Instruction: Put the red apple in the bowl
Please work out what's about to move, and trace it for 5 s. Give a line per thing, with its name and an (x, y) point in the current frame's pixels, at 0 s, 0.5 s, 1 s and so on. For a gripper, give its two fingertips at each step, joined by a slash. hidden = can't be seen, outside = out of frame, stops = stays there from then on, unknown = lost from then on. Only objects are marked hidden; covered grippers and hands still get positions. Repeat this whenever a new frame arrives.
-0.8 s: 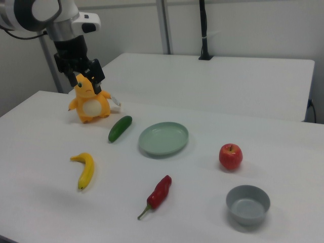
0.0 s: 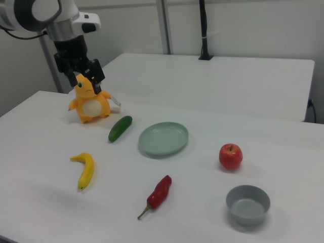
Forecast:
red apple: (231, 156) (231, 156) (231, 156) (231, 156) (231, 156) (231, 156) (231, 156) (231, 156) (231, 156) (230, 154) (222, 133)
gripper: (97, 93)/(75, 86) (97, 93)/(75, 87) (93, 100)/(70, 93) (133, 86)/(109, 82) (190, 88)/(165, 88) (220, 113)/(195, 113) (231, 138)/(207, 137) (238, 148)/(215, 148) (242, 156)/(219, 157) (241, 155)/(222, 156) (239, 133)/(219, 135)

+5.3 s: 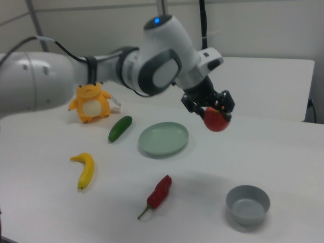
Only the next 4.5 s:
red apple: (216, 118) (224, 143) (231, 168) (245, 188) (250, 194) (248, 194) (246, 199) (244, 204) stops
gripper: (228, 119)/(207, 119) (220, 132)/(195, 130) (239, 166)/(210, 166) (262, 188)/(235, 190) (265, 196)/(240, 197) (263, 193)/(236, 194) (265, 190)/(235, 191) (250, 145)/(220, 141) (185, 104)/(160, 90) (98, 82)/(77, 69)

